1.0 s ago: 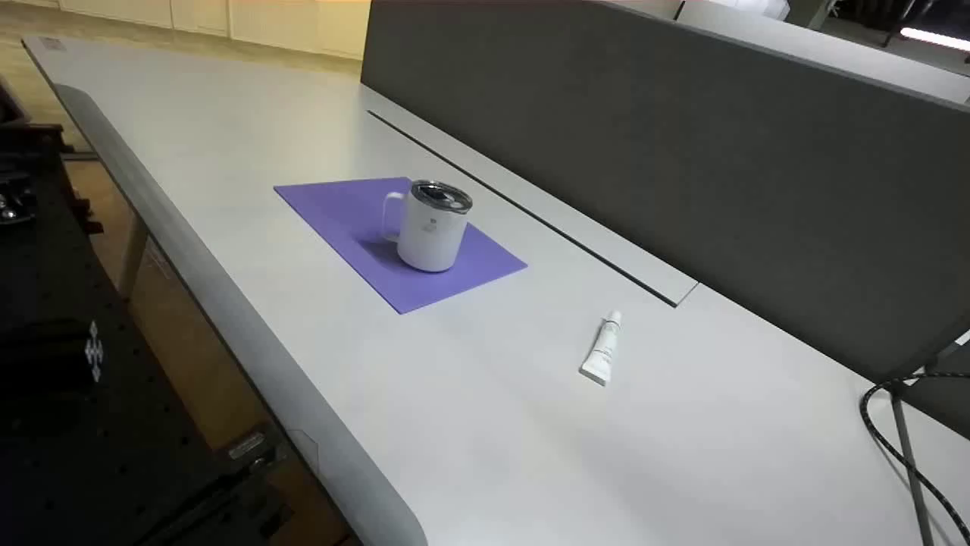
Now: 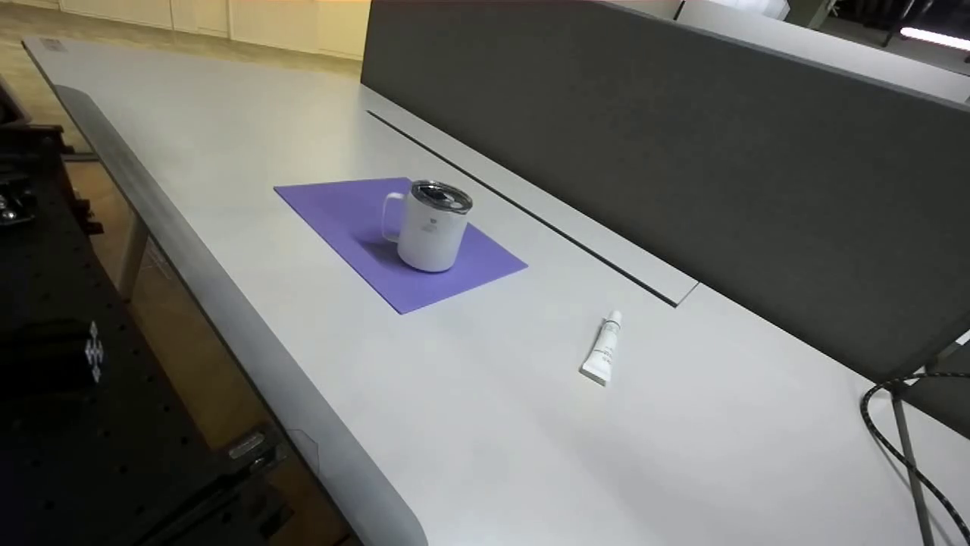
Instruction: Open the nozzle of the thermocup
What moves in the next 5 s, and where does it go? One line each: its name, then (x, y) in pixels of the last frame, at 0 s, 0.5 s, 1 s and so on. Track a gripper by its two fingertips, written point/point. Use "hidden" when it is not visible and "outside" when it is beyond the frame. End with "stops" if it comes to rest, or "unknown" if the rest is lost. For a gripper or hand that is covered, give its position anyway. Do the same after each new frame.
black robot gripper: outside outside outside (437, 85)/(432, 82) (450, 110)/(445, 107) (448, 153)/(444, 150) (445, 175)/(441, 172) (441, 189)/(437, 186) (439, 196)/(435, 193) (446, 197)/(441, 194) (447, 190)/(443, 187)

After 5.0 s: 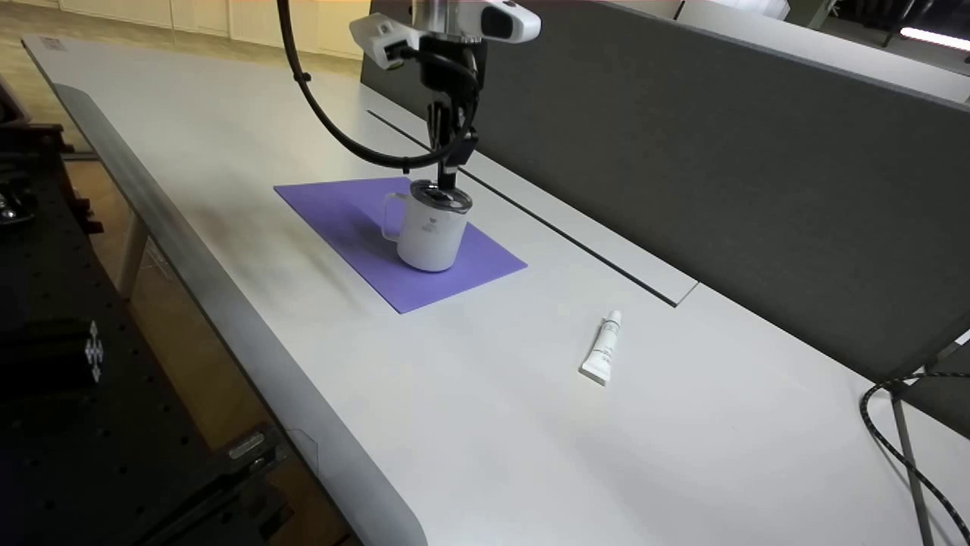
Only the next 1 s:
black robot gripper: (447, 190)/(443, 187) (463, 118)/(458, 115) (455, 70)/(441, 62)

